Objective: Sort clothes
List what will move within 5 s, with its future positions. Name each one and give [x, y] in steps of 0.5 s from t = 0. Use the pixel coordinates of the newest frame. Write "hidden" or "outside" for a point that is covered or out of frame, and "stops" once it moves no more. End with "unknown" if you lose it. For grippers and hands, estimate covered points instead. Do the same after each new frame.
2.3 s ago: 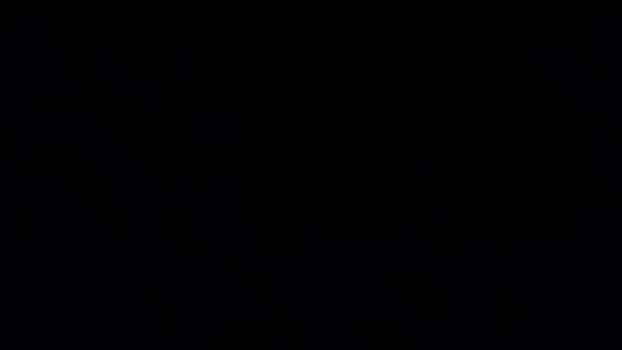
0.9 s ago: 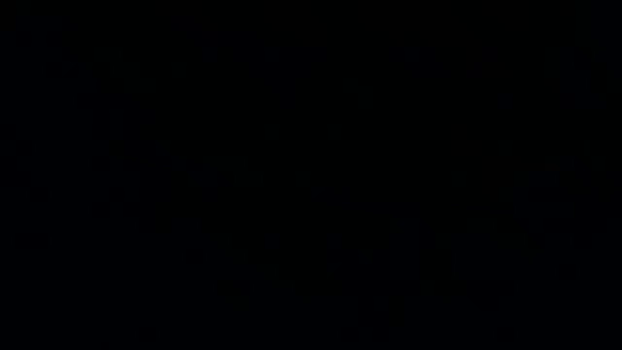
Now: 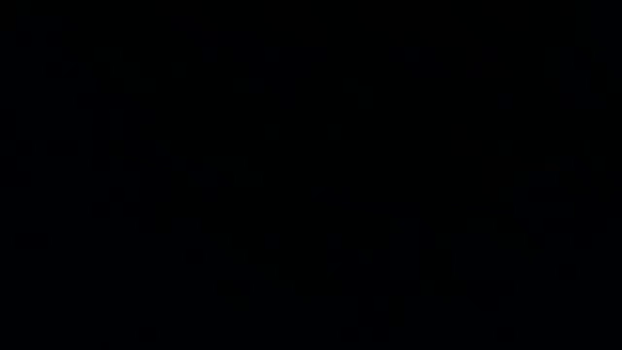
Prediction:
dark navy pants: hidden hidden hidden hidden hidden [164, 54] [161, 56] [157, 57] [160, 44] [165, 28] [168, 31]
white paper tag labelled Pants: hidden hidden hidden hidden hidden [28, 156] [20, 138] [12, 121] [51, 155] [94, 199] [100, 207]

